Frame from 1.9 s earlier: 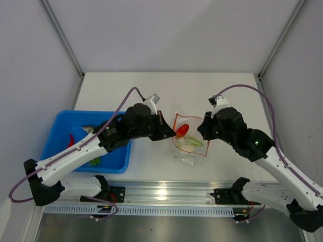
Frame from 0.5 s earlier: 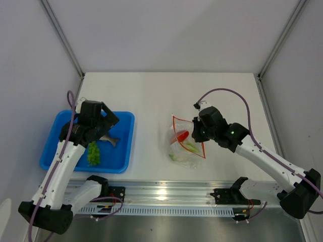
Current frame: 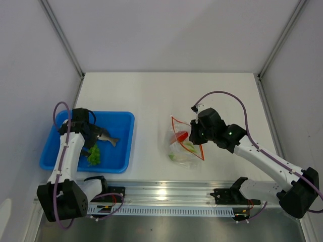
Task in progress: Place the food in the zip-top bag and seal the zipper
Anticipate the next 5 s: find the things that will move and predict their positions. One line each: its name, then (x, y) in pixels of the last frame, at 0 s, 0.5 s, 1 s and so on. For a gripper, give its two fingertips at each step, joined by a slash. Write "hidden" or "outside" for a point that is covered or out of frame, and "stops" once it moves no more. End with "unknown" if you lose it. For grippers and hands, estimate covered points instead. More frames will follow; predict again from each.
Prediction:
green grape bunch: (93, 154) (92, 155) (92, 155) (92, 153) (93, 146) (101, 137) (122, 131) (149, 127) (170, 117) (179, 123) (182, 134)
robot's left gripper: (90, 153)/(99, 137) (90, 160)/(98, 145) (91, 161)/(98, 148) (92, 155)/(95, 150) (90, 144)/(91, 141) (96, 133)/(97, 131) (122, 125)/(124, 123) (150, 123)/(152, 121) (172, 114)/(174, 112) (181, 120)/(184, 119) (184, 134)/(186, 133)
robot's right gripper: (190, 139)/(190, 139) (187, 141)/(187, 141) (188, 140)/(188, 140) (188, 140)/(188, 140) (188, 140)/(188, 140) (188, 140)/(188, 140) (189, 139)/(189, 139) (189, 138)/(189, 138) (189, 135)/(189, 135) (188, 132)/(188, 132) (189, 131)/(189, 131)

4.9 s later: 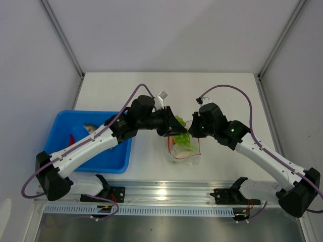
clear zip-top bag with orange zipper: (183, 144) (184, 144) (183, 144) (183, 144) (183, 145) (182, 144) (187, 135) (182, 143) (186, 140) (184, 131) (186, 142)
green grape bunch: (182, 134) (182, 137) (183, 142) (184, 145) (183, 145) (182, 144) (181, 132) (170, 145) (174, 143) (171, 138) (177, 148)
red toy food piece: (178, 139) hidden hidden (179, 139) (179, 138) (180, 136) (180, 126) (176, 136) (178, 135) (177, 125) (182, 135)
pale green cabbage: (186, 148) (186, 148) (185, 149) (185, 149) (185, 149) (185, 149) (187, 140) (183, 148) (187, 146) (185, 137) (191, 148)
robot's left gripper: (184, 132)/(187, 131) (184, 137)/(186, 136) (185, 142)/(192, 140) (177, 138)/(187, 137) (166, 138)/(175, 137) (170, 140)/(173, 140) (176, 123)/(176, 123) (172, 134)/(172, 134) (168, 136)/(168, 136) (169, 125)/(169, 125) (172, 129)/(172, 129)
robot's right gripper: (189, 131)/(189, 131) (189, 131)/(189, 131) (188, 131)/(188, 131) (189, 132)/(189, 132) (189, 132)/(189, 132) (189, 132)/(189, 132) (193, 128)/(193, 128) (194, 131)/(194, 131) (196, 131)/(196, 131) (199, 118)/(199, 118) (199, 123)/(199, 123)

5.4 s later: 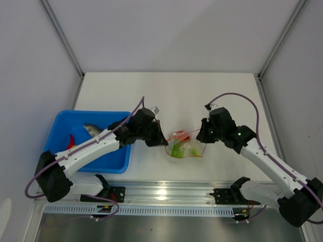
robot's left gripper: (167, 143)/(167, 143) (146, 125)/(162, 121) (93, 128)/(107, 115) (90, 157)/(101, 142) (90, 167)/(98, 151) (74, 166)/(79, 150) (73, 165)/(77, 149) (74, 165)/(78, 150) (76, 162)/(78, 151) (74, 153)/(74, 153) (73, 160)/(77, 143)
robot's right gripper: (197, 137)/(197, 137) (196, 131)/(196, 131) (193, 134)/(193, 134) (189, 138)/(189, 138) (189, 136)/(189, 136) (186, 138)/(186, 138) stops

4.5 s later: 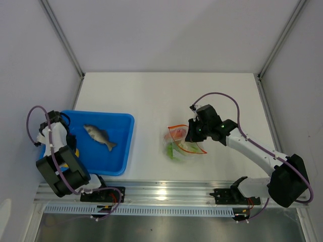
yellow mango: (71, 157) (71, 157) (71, 157) (71, 157) (71, 157) (72, 157) (73, 157) hidden hidden (90, 161) (88, 164)
robot's left gripper: (74, 153)/(74, 153) (73, 160)/(77, 143) (72, 160)/(76, 143) (70, 156)/(78, 139) (64, 159)/(75, 145) (60, 158)/(75, 146) (63, 155)/(80, 147) (63, 157)/(78, 152) (68, 155)/(74, 153) (67, 154)/(79, 147) (81, 149)/(91, 137)
robot's right gripper: (185, 140)/(185, 140) (185, 140)/(185, 140) (185, 139)/(185, 139) (183, 135)/(183, 135) (183, 130)/(183, 130) (182, 133)/(182, 133) (184, 137)/(184, 137) stops

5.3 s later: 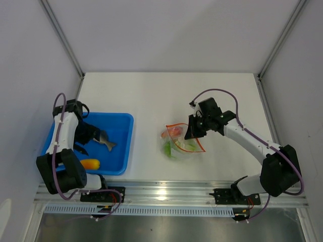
clear zip-top bag with orange zipper: (181, 141) (181, 141) (181, 141) (181, 141) (181, 141) (181, 139) (181, 136) (180, 134) (181, 132) stops
green grape bunch: (169, 149) (169, 149) (169, 149) (170, 149) (170, 148) (170, 147) (170, 143) (171, 138) (171, 136) stops
yellow mango: (88, 164) (88, 164) (88, 164) (89, 162) (89, 156) (98, 142) (124, 123) (152, 108) (169, 109) (175, 114) (178, 122)
red toy food piece: (174, 132) (174, 132) (175, 132) (175, 132) (175, 132) (175, 131) (177, 130) (180, 130) (181, 130) stops
robot's left gripper: (87, 155)/(97, 142) (85, 166)/(93, 154) (83, 170)/(92, 159) (85, 171)/(94, 160) (87, 169)/(93, 161) (90, 149)/(97, 139) (125, 117)/(135, 111) (153, 107)/(162, 105) (170, 112)/(178, 111) (173, 118)/(182, 118) (176, 126)/(185, 127)
robot's right gripper: (185, 138)/(185, 138) (185, 138)/(185, 138) (187, 140)/(187, 140) (186, 140)/(186, 140) (186, 139)/(186, 139) (187, 137)/(187, 137) (188, 125)/(188, 125) (184, 123)/(184, 123) (183, 120)/(183, 120) stops

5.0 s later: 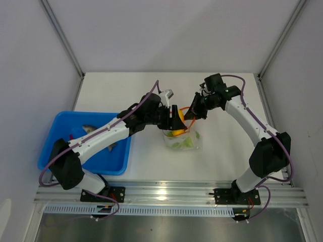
clear zip-top bag with orange zipper: (182, 131) (183, 131) (184, 131) (184, 131) (186, 131) (187, 131) (188, 137) (189, 135) (187, 130) (188, 136) (188, 136)
green grape bunch: (172, 134) hidden hidden hidden (175, 137) (176, 136) (177, 139) (178, 139) (177, 134) (178, 139) (178, 138)
yellow mango: (178, 123) (179, 129) (176, 131) (178, 130) (179, 131) (182, 131) (182, 134) (183, 134) (184, 130) (183, 135) (183, 135)
red toy food piece: (182, 128) (183, 127) (183, 128) (184, 128) (185, 128) (188, 128) (191, 135) (190, 132) (192, 126) (194, 133) (193, 133)
pale green cabbage: (184, 142) (187, 140) (187, 141) (186, 142) (188, 143) (189, 144) (189, 150) (191, 148) (190, 144) (190, 149) (190, 149)
robot's left gripper: (176, 126)/(185, 127) (177, 133)/(185, 135) (169, 131)/(182, 134) (157, 119)/(174, 122) (163, 126)/(174, 127) (175, 127)/(175, 127) (175, 128)/(175, 128) (177, 127)/(177, 127) (174, 121)/(174, 121) (175, 127)/(175, 127) (173, 126)/(173, 126)
robot's right gripper: (183, 119)/(183, 119) (184, 117)/(184, 117) (184, 119)/(184, 119) (186, 119)/(186, 119) (188, 120)/(188, 120) (191, 122)/(191, 122) (194, 128)/(194, 128) (195, 127)/(195, 127) (198, 120)/(198, 120) (200, 126)/(200, 126) (200, 127)/(200, 127)

